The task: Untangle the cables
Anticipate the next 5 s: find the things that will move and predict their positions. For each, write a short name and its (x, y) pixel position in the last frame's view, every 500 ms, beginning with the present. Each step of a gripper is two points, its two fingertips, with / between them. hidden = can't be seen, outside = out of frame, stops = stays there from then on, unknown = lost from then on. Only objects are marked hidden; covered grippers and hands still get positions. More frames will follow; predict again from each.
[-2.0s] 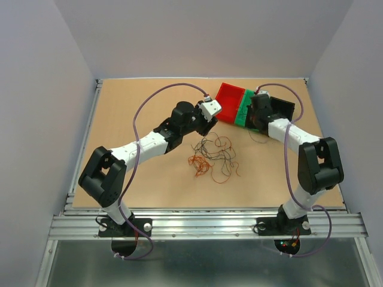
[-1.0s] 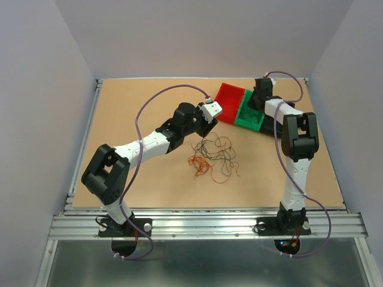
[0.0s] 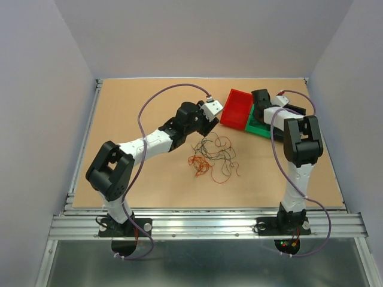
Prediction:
thin dark cable: (261, 119) (260, 124) (260, 130) (263, 136) (264, 137) (268, 139) (256, 140) stops
robot's left gripper: (206, 114)/(215, 125) (203, 114)/(213, 124) (200, 112)/(210, 122) (200, 112)/(210, 122) (200, 112)/(211, 122) (200, 113)/(211, 122) (201, 112)/(211, 122) (202, 112)/(212, 122) (236, 127)/(243, 139) (241, 139)/(248, 149) (252, 143)/(252, 143)
robot's right gripper: (263, 118)/(263, 118) (260, 111)/(268, 118) (255, 109)/(270, 119) (245, 112)/(260, 120) (247, 110)/(252, 113) (253, 108)/(257, 112) (248, 101)/(254, 113) (247, 89)/(258, 104) (257, 104)/(274, 117) (270, 107)/(286, 121) (276, 110)/(291, 125)

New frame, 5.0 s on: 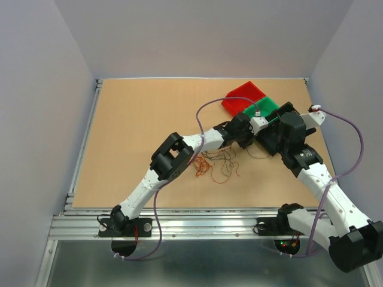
thin dark cable: (254, 140) (251, 135) (245, 124) (249, 119) (254, 118) (256, 119) stops
robot's left gripper: (252, 143)/(252, 143) (239, 134)/(239, 134) (236, 115)/(236, 115) (238, 111)/(238, 111) (249, 102)/(249, 102) (252, 103)/(252, 103) (256, 114)/(256, 114) (260, 122)/(260, 123) (251, 115)/(257, 124) (244, 100)/(254, 116) (206, 124)/(215, 141)
robot's right gripper: (276, 110)/(291, 125) (272, 113)/(288, 127) (271, 113)/(289, 125) (261, 119)/(279, 128) (273, 118)/(288, 128) (283, 116)/(298, 129) (289, 118)/(302, 132) (292, 118)/(305, 132) (291, 119)/(304, 133) (279, 121)/(294, 133) (232, 134)/(245, 133)

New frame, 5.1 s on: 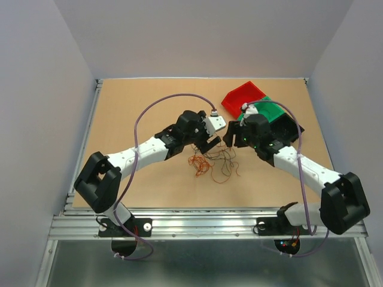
long tangled black cable: (215, 152) (215, 152) (214, 154) (203, 135) (198, 127) (185, 94) (170, 94) (139, 87) (144, 86) (157, 79) (147, 60)
bundled orange cable: (200, 165) (200, 165) (200, 165) (190, 140) (190, 139) (183, 117) (177, 128) (179, 142) (182, 157) stops
single orange cable strand: (224, 160) (224, 160) (224, 160) (210, 146) (204, 145) (188, 120) (180, 124) (166, 125) (149, 128) (163, 126) (157, 117)
short dark cable strand: (219, 155) (219, 155) (219, 155) (207, 143) (202, 141) (190, 115) (183, 119) (167, 118) (154, 116) (170, 115) (170, 122)
robot's left gripper: (204, 126)/(214, 143) (201, 133)/(209, 146) (204, 139)/(204, 139) (200, 112)/(200, 112) (198, 103)/(198, 103) (183, 64)/(183, 64) (156, 47)/(156, 47) (88, 30)/(88, 30) (137, 42)/(137, 42) (131, 31)/(131, 31) (142, 24)/(142, 24)
robot's right gripper: (225, 137)/(237, 136) (228, 142)/(240, 141) (229, 135)/(241, 133) (205, 131)/(216, 123) (192, 133)/(201, 122) (186, 136)/(190, 128) (188, 131)/(188, 131) (200, 144)/(200, 144) (194, 146)/(204, 131) (173, 136)/(183, 123) (167, 113)/(167, 113)

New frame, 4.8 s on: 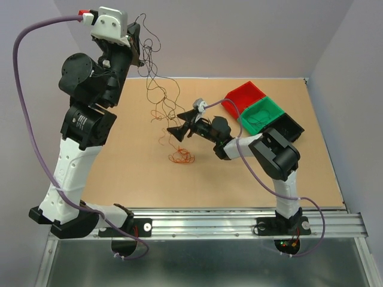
long tangled black cable: (157, 75) (132, 38) (100, 49) (121, 83) (172, 114) (190, 121) (200, 121) (229, 119) (273, 116) (288, 119) (298, 135)
single orange cable strand: (162, 123) (148, 109) (136, 138) (133, 158) stops
short dark cable strand: (171, 114) (170, 135) (171, 148) (174, 150) stops
robot's left gripper: (138, 23)/(138, 23) outside outside (128, 40)/(128, 40) (177, 79)/(177, 79) (191, 99)/(191, 99) (194, 101)/(194, 101) (172, 101)/(191, 114) (180, 108)/(197, 121) stops
robot's right gripper: (167, 127)/(176, 115) (174, 127)/(174, 127) (190, 146)/(191, 145) (184, 144)/(196, 134) (191, 139)/(205, 125) (183, 128)/(196, 113) (184, 113)/(184, 113) (244, 84)/(244, 84) (274, 100)/(274, 100) (284, 105)/(284, 105) (305, 119)/(305, 119)

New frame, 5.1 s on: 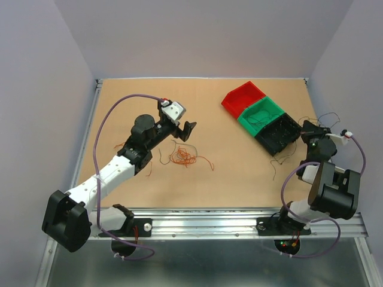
long tangled black cable: (300, 139) (286, 141) (272, 142) (274, 136) (276, 134) (280, 133) (281, 133) (281, 132) stops
robot's left gripper: (180, 107)/(196, 122) (180, 107)/(196, 122) (181, 109)/(196, 124) (181, 110)/(197, 125) (180, 110)/(196, 124) (180, 110)/(196, 125) (175, 107)/(192, 121) (162, 120)/(178, 132) (163, 121)/(179, 135) (164, 123)/(179, 137) (167, 127)/(180, 142)
robot's right gripper: (307, 120)/(307, 120) (298, 122)/(298, 122) (287, 136)/(287, 136) (288, 132)/(290, 134) (289, 122)/(295, 129) (257, 139)/(274, 149) (256, 145)/(266, 152) (264, 141)/(264, 141) (280, 131)/(280, 131) (279, 128)/(284, 133) (265, 115)/(279, 125)

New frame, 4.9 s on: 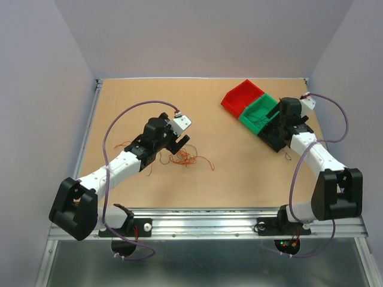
short dark cable strand: (177, 150) (177, 150) (177, 150) (177, 150) (177, 149) (181, 145) (186, 132) (183, 140) (190, 144) (194, 147) (197, 150)
robot's left gripper: (167, 126)/(180, 141) (163, 131)/(176, 144) (172, 146)/(172, 146) (168, 131)/(176, 142) (171, 139)/(172, 152) (179, 140)/(179, 140) (179, 118)/(179, 118) (181, 126)/(181, 126) (186, 130)/(186, 130) (188, 129)/(188, 129) (192, 133)/(192, 133)
robot's right gripper: (273, 113)/(286, 124) (211, 136)/(226, 134) (209, 137)/(223, 135) (207, 137)/(221, 134) (210, 139)/(224, 136) (210, 141)/(224, 138) (198, 138)/(208, 130) (192, 137)/(199, 125) (188, 144)/(192, 129) (189, 157)/(191, 137) (184, 147)/(190, 130)

